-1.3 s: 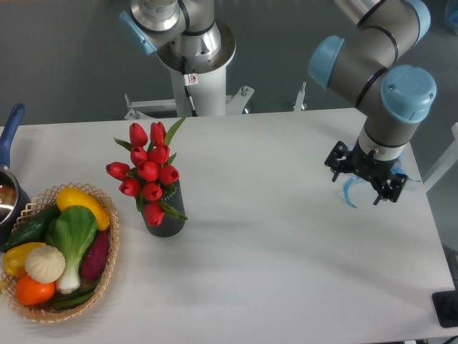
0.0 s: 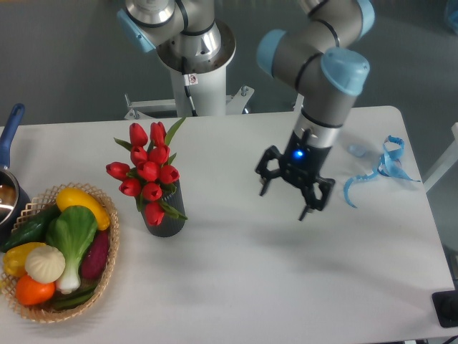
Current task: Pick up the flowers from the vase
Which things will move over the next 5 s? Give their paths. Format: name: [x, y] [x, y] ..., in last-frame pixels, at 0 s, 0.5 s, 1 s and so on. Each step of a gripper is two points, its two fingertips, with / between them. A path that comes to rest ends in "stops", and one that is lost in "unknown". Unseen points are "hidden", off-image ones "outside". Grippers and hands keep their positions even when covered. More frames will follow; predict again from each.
red tulip bouquet: [150, 174] [150, 174] [150, 174] [150, 174] [149, 175] [148, 175] [154, 168] [169, 152] [194, 140] [243, 160] [288, 195]
gripper: [304, 218]/[267, 196] [254, 184]/[218, 161] [209, 185]/[176, 158] [181, 176]/[152, 147] [167, 198]/[141, 166] [150, 185]/[149, 184] [153, 176]/[153, 176] [163, 159]/[163, 159] [187, 144]/[187, 144] [220, 161]/[220, 161] [297, 200]/[297, 200]

